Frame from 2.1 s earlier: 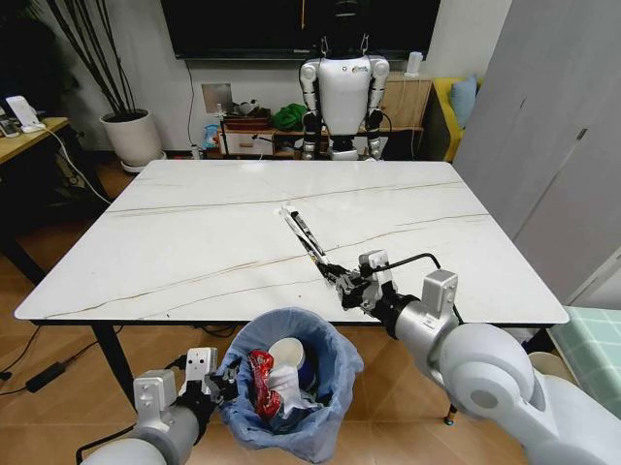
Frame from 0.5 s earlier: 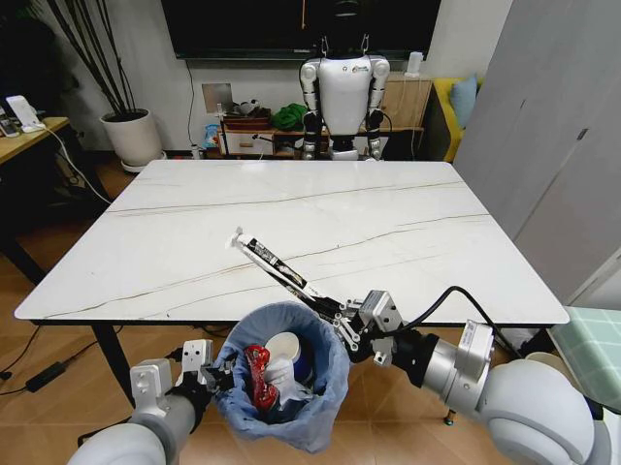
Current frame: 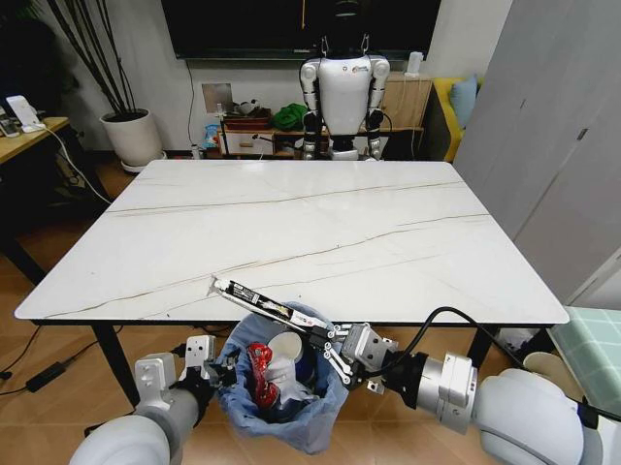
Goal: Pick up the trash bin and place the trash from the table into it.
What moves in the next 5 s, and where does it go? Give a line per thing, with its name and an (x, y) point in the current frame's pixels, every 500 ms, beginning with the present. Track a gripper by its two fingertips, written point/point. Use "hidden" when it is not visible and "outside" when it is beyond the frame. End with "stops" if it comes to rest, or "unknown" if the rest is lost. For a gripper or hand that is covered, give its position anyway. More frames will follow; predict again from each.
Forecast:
trash bin with blue liner: (282, 377) (287, 379) (291, 384) (295, 390) (294, 398) (292, 405) (285, 409) stops
long black and white wrapper: (268, 306) (277, 357) (277, 364) (278, 370) (278, 381) (275, 387) (269, 393) stops
blue and white paper cup: (290, 356) (294, 357) (296, 363) (297, 368) (295, 376) (292, 382) (286, 387) stops
red wrapper: (263, 376) (268, 382) (269, 388) (271, 395) (269, 404) (266, 412) (259, 418) stops
crumpled white paper: (288, 382) (295, 389) (297, 396) (299, 403) (297, 414) (294, 421) (287, 428) stops
robot's left gripper: (237, 352)/(237, 352) (241, 353)/(242, 353) (241, 361)/(241, 361) (242, 370)/(242, 370) (242, 374)/(242, 374) (240, 383)/(240, 383) (234, 385)/(235, 385) stops
robot's right gripper: (299, 331)/(299, 332) (304, 322)/(292, 344) (346, 277)/(313, 311) (399, 260)/(357, 275) (454, 259)/(408, 263) (472, 265)/(425, 261) (486, 271)/(438, 264) (495, 249)/(447, 242) (499, 249)/(450, 242) (501, 244)/(451, 238) (504, 248)/(454, 242)

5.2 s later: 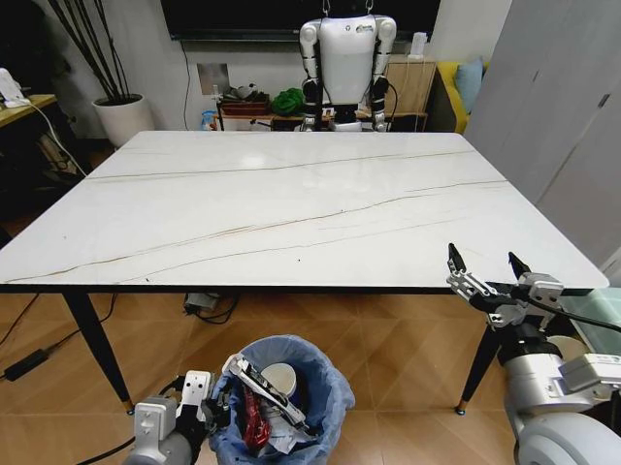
robot's right gripper: (505, 253)/(454, 247) (521, 244)/(467, 239) (520, 249)/(466, 245) (515, 255)/(462, 252) (518, 255)/(465, 250) (517, 256)/(465, 250) (514, 257)/(463, 251) (510, 258)/(459, 253) (505, 261)/(453, 256) stops

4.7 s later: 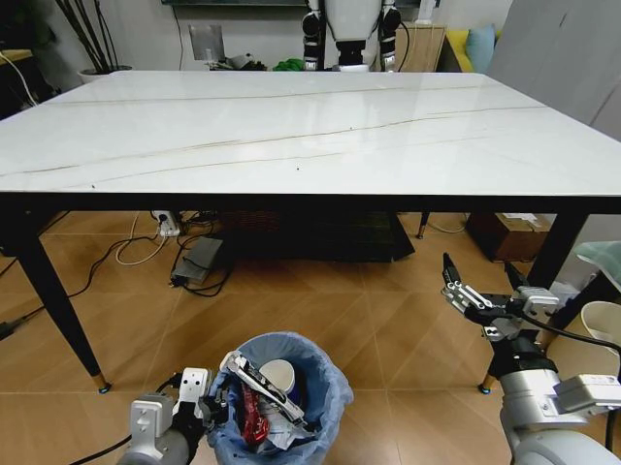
trash bin with blue liner: (280, 402) (277, 401) (272, 402) (253, 398) (229, 388) (226, 395) (224, 402) stops
long black and white wrapper: (263, 387) (260, 386) (255, 386) (237, 381) (215, 371) (212, 379) (210, 386) stops
blue and white paper cup: (280, 381) (277, 379) (272, 380) (253, 375) (230, 366) (226, 375) (224, 382) stops
red wrapper: (253, 412) (251, 410) (246, 412) (231, 410) (210, 399) (206, 407) (205, 414) stops
crumpled white paper: (282, 423) (280, 422) (275, 422) (258, 414) (236, 400) (231, 408) (229, 414) stops
robot's left gripper: (229, 380)/(229, 380) (227, 379)/(227, 379) (222, 380)/(222, 380) (201, 382)/(202, 382) (181, 376)/(181, 376) (180, 389)/(180, 389) (179, 391)/(179, 391) (182, 394)/(182, 394) (181, 397)/(182, 397) (172, 398)/(192, 393) (159, 400)/(201, 394)

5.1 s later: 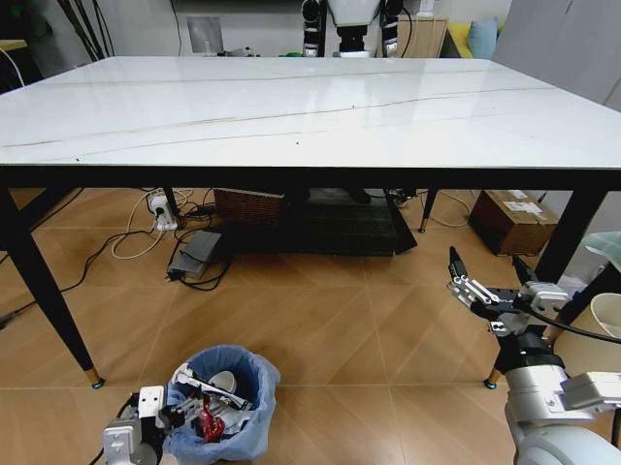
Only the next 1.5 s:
robot's left gripper: (157, 394)/(200, 389) (151, 341)/(200, 344) (154, 320)/(205, 329) (165, 312)/(217, 323)
robot's right gripper: (508, 255)/(456, 250) (505, 258)/(453, 253) (488, 276)/(438, 270) (482, 288)/(432, 284)

